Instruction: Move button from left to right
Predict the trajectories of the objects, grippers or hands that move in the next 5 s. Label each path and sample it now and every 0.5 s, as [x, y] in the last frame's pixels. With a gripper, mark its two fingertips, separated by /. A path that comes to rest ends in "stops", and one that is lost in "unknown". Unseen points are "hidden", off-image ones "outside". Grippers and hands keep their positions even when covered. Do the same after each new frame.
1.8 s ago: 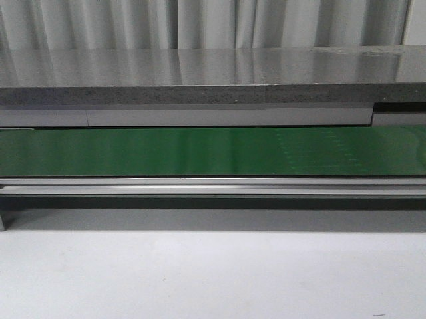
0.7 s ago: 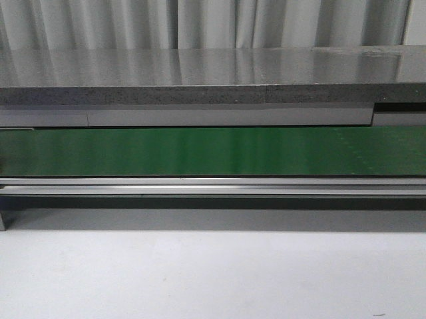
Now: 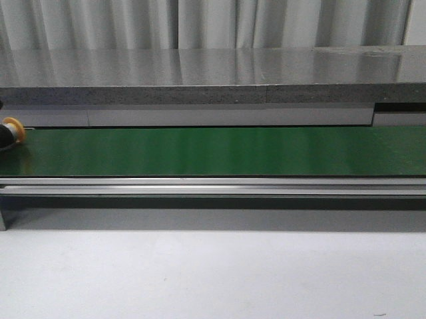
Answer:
black push button with yellow cap: [7, 136] [25, 140] [48, 142] [77, 142] [106, 142] [137, 142] [168, 142] [200, 141] [230, 141] [261, 141] [292, 141]
robot's right gripper: outside outside outside outside outside outside outside outside outside outside [420, 76]/outside

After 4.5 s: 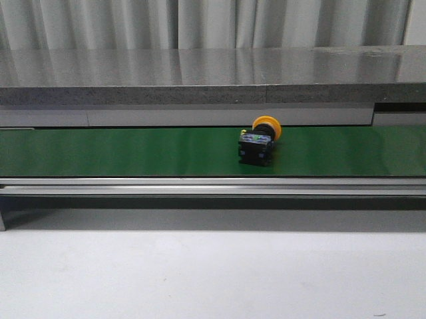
black push button with yellow cap: [260, 141] [291, 141] [322, 140] [353, 140] [364, 134] hidden hidden hidden hidden hidden hidden
robot's right gripper: outside outside [329, 102]/[377, 112] [319, 132]/[364, 139] [333, 147]/[362, 150] [390, 79]/[422, 76] outside outside outside outside outside

